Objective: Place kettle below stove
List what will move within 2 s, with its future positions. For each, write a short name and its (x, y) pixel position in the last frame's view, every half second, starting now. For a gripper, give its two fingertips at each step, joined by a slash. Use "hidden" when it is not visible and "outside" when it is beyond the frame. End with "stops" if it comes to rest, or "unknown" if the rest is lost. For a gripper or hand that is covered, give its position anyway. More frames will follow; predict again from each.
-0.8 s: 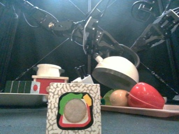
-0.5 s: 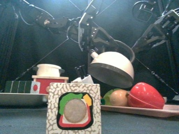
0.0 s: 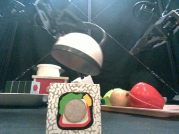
white kettle with gray handle: (78, 51) (14, 64) (17, 73) (20, 81) (23, 88)
left gripper: (87, 27)/(85, 30) (37, 38)/(39, 42) (34, 31)/(40, 42) (31, 25)/(41, 42) (29, 20)/(42, 42)
right gripper: (132, 55)/(130, 53) (133, 56)/(131, 54) (133, 57)/(131, 55) (133, 58)/(131, 56) (133, 59)/(131, 57)

